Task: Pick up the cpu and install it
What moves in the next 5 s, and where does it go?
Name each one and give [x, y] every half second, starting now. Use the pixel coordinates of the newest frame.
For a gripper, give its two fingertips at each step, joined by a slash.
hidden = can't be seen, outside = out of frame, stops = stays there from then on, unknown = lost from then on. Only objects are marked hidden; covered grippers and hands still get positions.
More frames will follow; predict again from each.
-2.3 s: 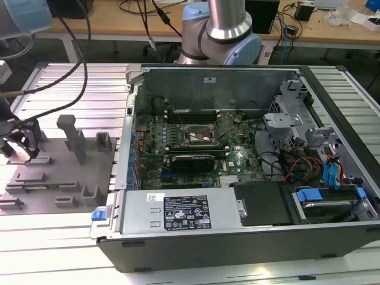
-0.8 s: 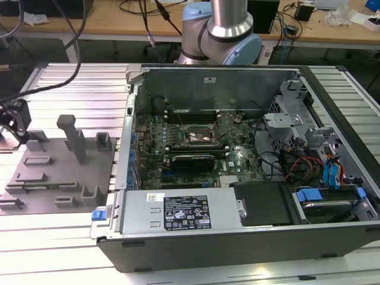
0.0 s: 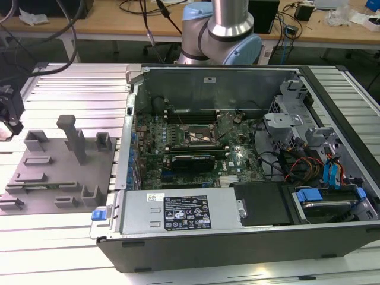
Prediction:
gripper: [18, 133]/outside [11, 123]/outside [6, 116]/outside [2, 110]/outside outside outside outside outside outside outside outside

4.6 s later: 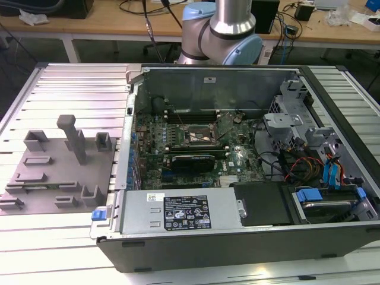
square silver CPU chip: hidden hidden hidden hidden hidden [27, 91] [40, 91] [56, 91] [73, 91] [89, 91] [106, 91]
gripper: outside outside [8, 92]/outside [19, 92]/outside [34, 92]/[6, 91] [46, 92]/[18, 92] [56, 92]/[28, 92] [70, 93]/[42, 92] [91, 93]/[64, 92] [107, 93]/[79, 92] [122, 94]/[95, 93]

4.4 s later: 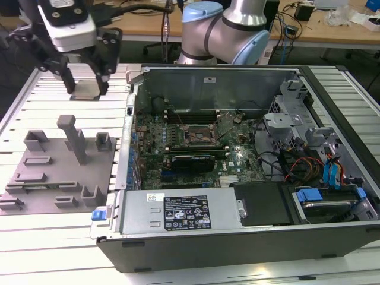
square silver CPU chip: [85, 91] [102, 91] [119, 91] [136, 91] [153, 91] [169, 92] [185, 92] [201, 92] [202, 93] [208, 96] [208, 99]
gripper: [104, 93]/[77, 92] [119, 93]/[92, 93] [139, 94]/[112, 93] [154, 94]/[127, 93] [168, 95]/[141, 94] [186, 95]/[159, 94] [201, 95]/[174, 94] [213, 95]/[187, 94] [215, 95]/[188, 94] [221, 98]/[196, 97] [220, 101]/[195, 100]

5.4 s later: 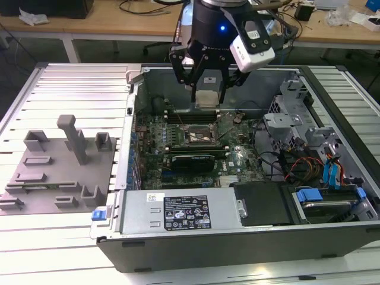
square silver CPU chip: [207, 100] [206, 99] [205, 100] [204, 100] [203, 102] [204, 105] [204, 108] [203, 111] [203, 112] stops
gripper: [218, 102]/[194, 101] [216, 102]/[193, 101] [215, 101]/[193, 100] [214, 102]/[192, 101] [213, 105]/[192, 104] [214, 107]/[193, 106] [213, 110]/[193, 110] [213, 113]/[193, 112] [212, 114]/[192, 113] stops

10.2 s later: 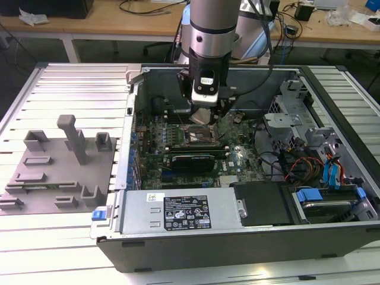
gripper: [211, 123]/[196, 114] [211, 124]/[197, 114] [211, 125]/[199, 114] [210, 126]/[200, 114] [210, 127]/[201, 114] [209, 128]/[202, 115] [208, 129]/[204, 115] [207, 129]/[204, 115] [207, 130]/[204, 116] [205, 132]/[202, 119] [206, 134]/[203, 121]

